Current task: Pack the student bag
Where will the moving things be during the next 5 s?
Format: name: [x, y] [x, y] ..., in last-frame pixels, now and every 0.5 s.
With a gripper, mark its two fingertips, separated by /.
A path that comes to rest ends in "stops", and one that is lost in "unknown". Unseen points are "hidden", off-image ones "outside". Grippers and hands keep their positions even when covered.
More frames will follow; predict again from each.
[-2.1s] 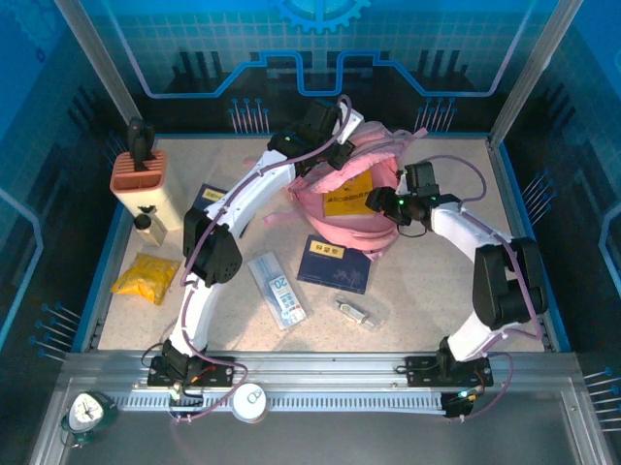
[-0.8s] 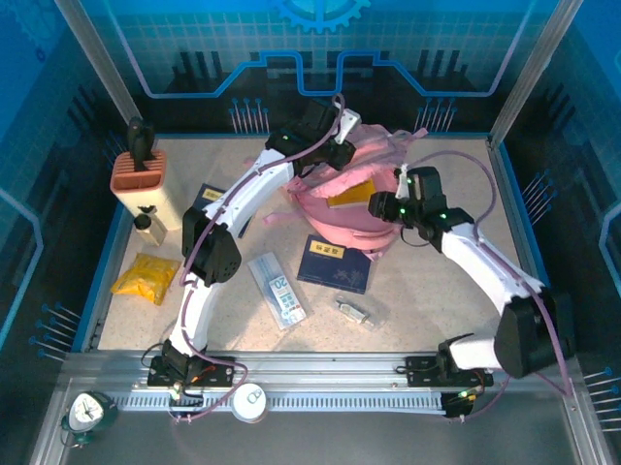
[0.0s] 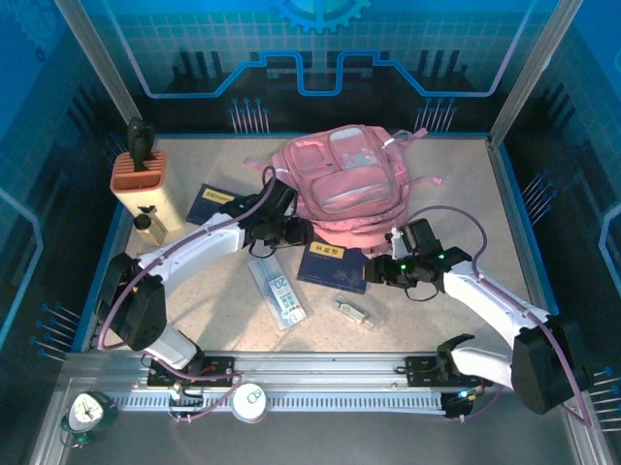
dark blue book with yellow label: [335, 264] [335, 264] [345, 272] [360, 288] [358, 287] [357, 287] [357, 286] [355, 284] [354, 284] [349, 274] [334, 252]
robot's left gripper: [292, 240]/[309, 237] [298, 251]/[315, 249] [313, 263]/[328, 266] [329, 273]/[344, 276] [323, 275]/[337, 276] [324, 276]/[337, 276] [324, 276]/[337, 276] [323, 275]/[336, 275] [323, 274]/[335, 275] [310, 263]/[329, 262] [274, 256]/[299, 234]
robot's right gripper: [366, 274]/[381, 277] [359, 279]/[373, 282] [374, 271]/[389, 277] [381, 280]/[401, 289] [383, 286]/[401, 294] [374, 286]/[394, 293] [373, 285]/[391, 292] [380, 283]/[389, 288] [385, 287]/[387, 288] [380, 279]/[380, 280] [367, 265]/[367, 265]

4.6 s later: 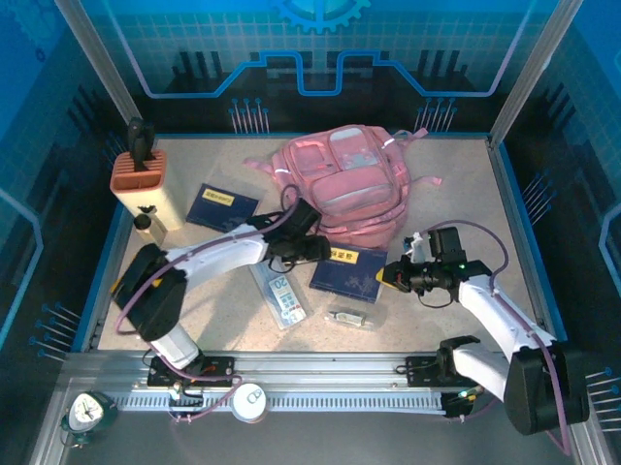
dark blue book with yellow label: [348, 271] [330, 247] [313, 226] [304, 216] [303, 208] [329, 165] [348, 164] [358, 167] [364, 174] [393, 187] [422, 213]
robot's left gripper: [304, 257]/[324, 254] [270, 258]/[292, 233] [270, 265]/[281, 232] [282, 237]/[287, 214] [286, 209]/[286, 206] [314, 160]/[315, 157] [342, 148]/[343, 147] [344, 158]/[345, 156] [342, 166]/[348, 162] [317, 182]/[337, 184] [348, 201]/[363, 213]
robot's right gripper: [379, 278]/[380, 278] [362, 261]/[362, 262] [340, 230]/[341, 230] [331, 225]/[331, 226] [331, 223]/[336, 229] [369, 197]/[382, 215] [380, 176]/[381, 196] [382, 174]/[381, 184] [384, 188]/[384, 189] [414, 199]/[414, 200] [438, 224]/[439, 225]

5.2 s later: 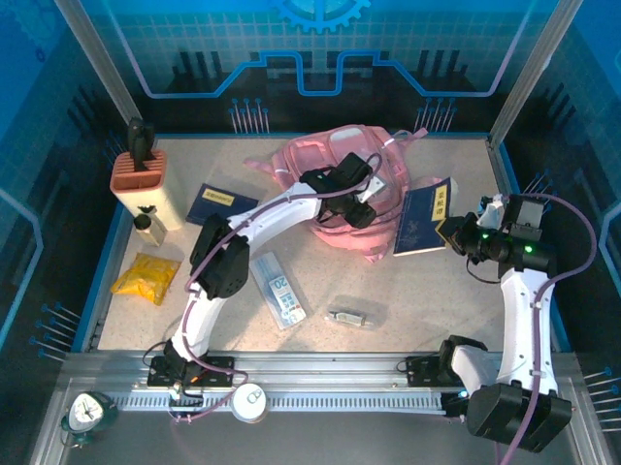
pink backpack: [343, 188] [343, 188] [343, 188] [348, 196] [349, 199] [347, 202] [344, 208] stops
dark blue book with yellow label: [423, 218] [421, 220] [421, 222] [391, 240] [358, 220] [347, 197] [344, 205] [342, 200] [339, 196] [339, 192] [339, 188]
robot's left gripper: [356, 207]/[367, 218] [360, 221]/[366, 227] [362, 222]/[362, 223] [353, 175]/[354, 175] [352, 174]/[352, 174] [350, 168]/[350, 168] [345, 169]/[346, 169] [346, 169]/[346, 170] [346, 170]/[346, 171] [346, 173]/[347, 173] [349, 182]/[349, 182]
robot's right gripper: [438, 228]/[440, 229] [437, 230]/[438, 231] [437, 231]/[438, 233] [415, 244]/[416, 245] [371, 224]/[372, 225] [362, 201]/[372, 211] [357, 238]/[359, 239] [352, 223]/[353, 223] [350, 230]/[356, 231] [350, 238]/[351, 239] [360, 219]/[364, 220]

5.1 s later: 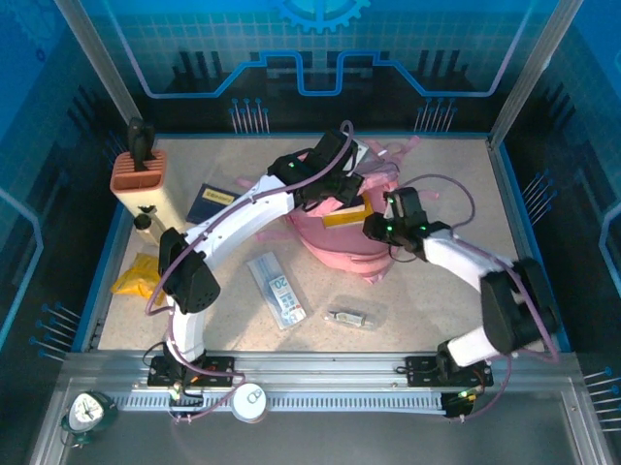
pink backpack: [343, 207] [340, 206] [338, 204] [337, 202] [338, 197] [339, 192] stops
dark blue book with yellow label: [222, 210] [222, 210] [222, 210] [222, 210] [222, 210] [222, 210] [224, 214] [227, 223] stops
robot's left gripper: [351, 183]/[351, 184] [305, 193]/[327, 198] [252, 204]/[267, 201] [253, 207]/[259, 205] [250, 237]/[254, 236] [245, 206]/[251, 204] [246, 214]/[252, 212] [241, 240]/[250, 235] [221, 232]/[236, 219] [233, 240]/[246, 229] [229, 241]/[244, 228]
robot's right gripper: [366, 226]/[371, 227] [372, 226]/[384, 228] [324, 261]/[337, 260] [312, 269]/[325, 267] [317, 251]/[331, 251] [318, 240]/[332, 240] [318, 241]/[334, 241] [312, 259]/[329, 256] [297, 254]/[315, 250] [296, 249]/[317, 246] [269, 251]/[291, 246]

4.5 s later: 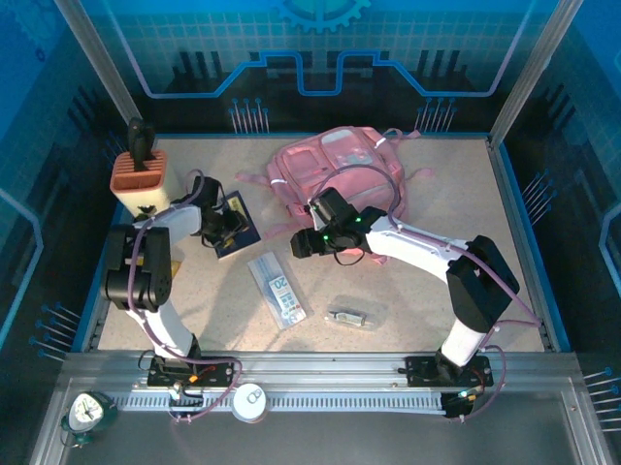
dark blue book with yellow label: [228, 225] [228, 225] [229, 225] [229, 225] [229, 225] [229, 225] [228, 224] [227, 222] [235, 219] [256, 211] [282, 212]
robot's left gripper: [233, 240]/[245, 229] [231, 241]/[245, 229] [206, 254]/[221, 238] [215, 254]/[226, 241] [222, 252]/[230, 244] [222, 253]/[229, 245] [222, 253]/[229, 245] [222, 253]/[229, 246] [221, 253]/[230, 244] [210, 238]/[224, 220] [232, 223]/[244, 198]
robot's right gripper: [297, 249]/[317, 246] [270, 251]/[292, 246] [248, 251]/[268, 247] [242, 247]/[263, 242] [241, 246]/[261, 240] [242, 244]/[258, 239] [242, 238]/[256, 234] [246, 234]/[255, 231] [249, 231]/[251, 231] [251, 207]/[251, 207] [294, 198]/[294, 198]

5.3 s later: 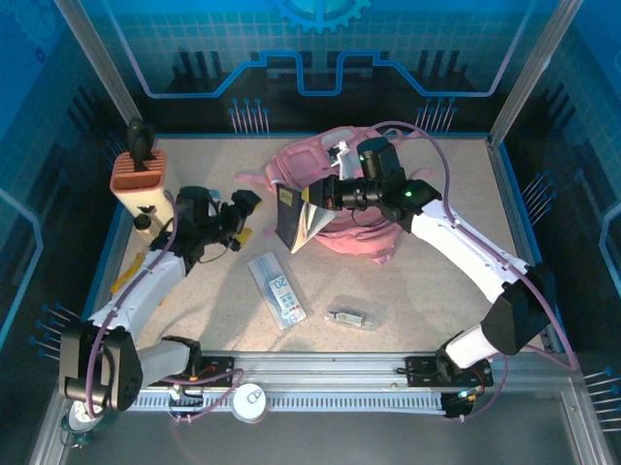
dark blue book with yellow label: [301, 215] [312, 211] [305, 209] [297, 208] [310, 172] [329, 162] [335, 163] [360, 173] [400, 188] [432, 201] [433, 206]
robot's left gripper: [250, 229]/[261, 202] [277, 254]/[280, 221] [283, 237]/[279, 214] [278, 217]/[278, 214] [285, 171]/[285, 169] [312, 153]/[313, 150] [314, 155]/[315, 153] [308, 170]/[321, 163] [333, 203]/[349, 210] [362, 216]/[372, 226] [368, 225]/[371, 227]
robot's right gripper: [305, 196]/[305, 196] [309, 190]/[309, 191] [310, 200]/[310, 200] [314, 196]/[314, 196] [331, 192]/[348, 203] [343, 172]/[351, 189] [346, 178]/[348, 184] [374, 184]/[375, 186] [425, 203]/[427, 204] [433, 215]/[435, 217] [434, 220]/[436, 221]

